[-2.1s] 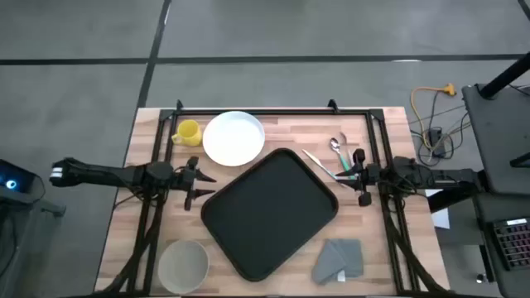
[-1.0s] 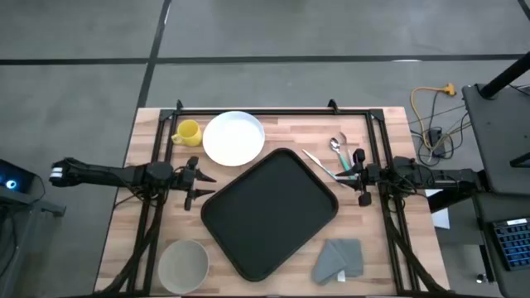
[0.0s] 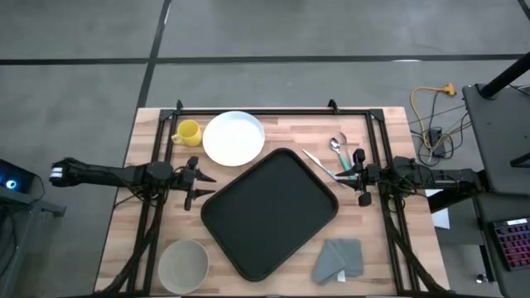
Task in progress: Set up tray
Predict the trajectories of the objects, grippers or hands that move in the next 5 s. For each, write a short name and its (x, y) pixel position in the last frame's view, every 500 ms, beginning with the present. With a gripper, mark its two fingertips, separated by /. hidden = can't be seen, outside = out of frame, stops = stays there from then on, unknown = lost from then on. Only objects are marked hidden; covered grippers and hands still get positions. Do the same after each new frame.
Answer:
robot's left gripper: (216, 182)/(215, 191) (216, 182)/(215, 191) (216, 182)/(215, 191) (216, 182)/(215, 190) (216, 181)/(215, 189) (216, 180)/(216, 188) (214, 168)/(214, 177) (211, 159)/(212, 169) (204, 140)/(207, 149) (188, 121)/(195, 126) (182, 128)/(189, 131)

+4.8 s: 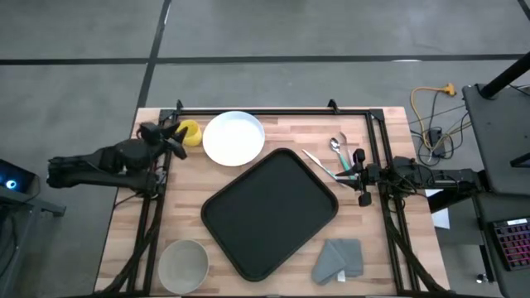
yellow mug: (188, 133) (188, 133) (188, 133) (188, 133) (188, 133) (188, 133) (188, 133) (188, 133) (188, 130) (190, 124) (201, 132)
robot's left gripper: (182, 124)/(189, 128) (187, 132)/(193, 135) (189, 133)/(195, 136) (190, 132)/(196, 133) (193, 133)/(200, 135) (196, 134)/(203, 135) (197, 135)/(203, 137) (197, 135)/(203, 137) (198, 133)/(200, 135) (195, 120)/(195, 120) (211, 133)/(211, 133)

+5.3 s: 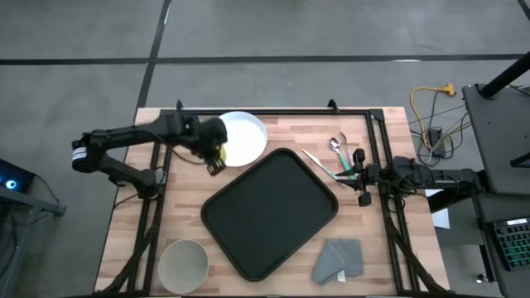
yellow mug: (212, 152) hidden hidden hidden (224, 213) (222, 213) (219, 214) stops
robot's left gripper: (218, 155)/(218, 155) (224, 187)/(224, 187) (231, 208)/(231, 208) (230, 219)/(230, 219) (227, 224)/(227, 224) (224, 223)/(224, 224) (220, 225)/(220, 226) (219, 221)/(220, 229) (221, 222)/(222, 230) (213, 235)/(215, 244) (205, 245)/(208, 254)

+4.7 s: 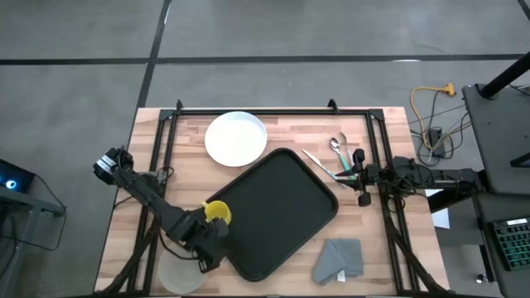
robot's left gripper: (209, 241)/(211, 250) (203, 247)/(205, 256) (193, 252)/(194, 261) (192, 249)/(193, 258) (191, 248)/(192, 257) (205, 227)/(207, 236) (210, 188)/(214, 195) (204, 164)/(208, 169) (199, 146)/(204, 149) (196, 136)/(201, 139) (201, 128)/(207, 129)

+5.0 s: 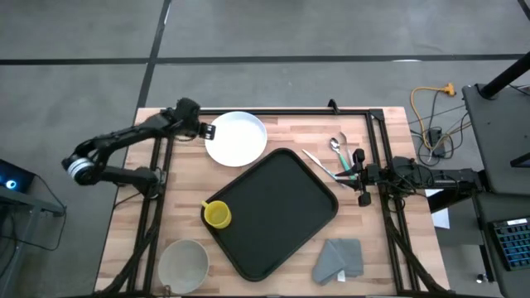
white plate: (236, 139) (236, 139) (236, 139) (236, 139) (236, 139) (236, 139) (237, 140) (238, 141) (240, 141) (243, 141) (248, 142)
robot's left gripper: (201, 128)/(207, 129) (211, 125)/(216, 127) (208, 122)/(213, 123) (205, 126)/(210, 128) (207, 130)/(212, 132) (206, 133)/(211, 135) (209, 133)/(211, 133) (213, 132)/(213, 132) (215, 131)/(215, 131) (219, 129)/(219, 129) (225, 122)/(225, 122)

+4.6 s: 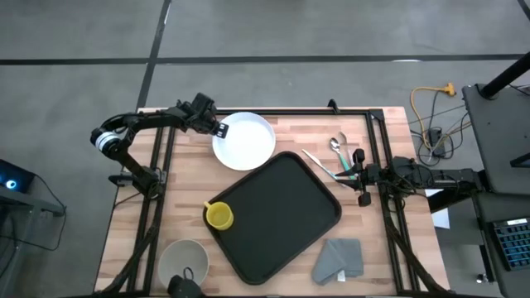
white plate: (243, 141) (249, 142) (255, 144) (260, 157) (260, 169) (261, 176) (265, 187) (262, 203) (264, 208) (266, 216) (267, 222)
robot's left gripper: (219, 128)/(219, 128) (224, 119)/(225, 119) (229, 119)/(229, 119) (239, 132)/(239, 132) (243, 140)/(243, 140) (246, 142)/(246, 142) (257, 151)/(257, 151) (259, 167)/(259, 167) (264, 170)/(264, 170) (268, 178)/(268, 178) (272, 184)/(272, 184)

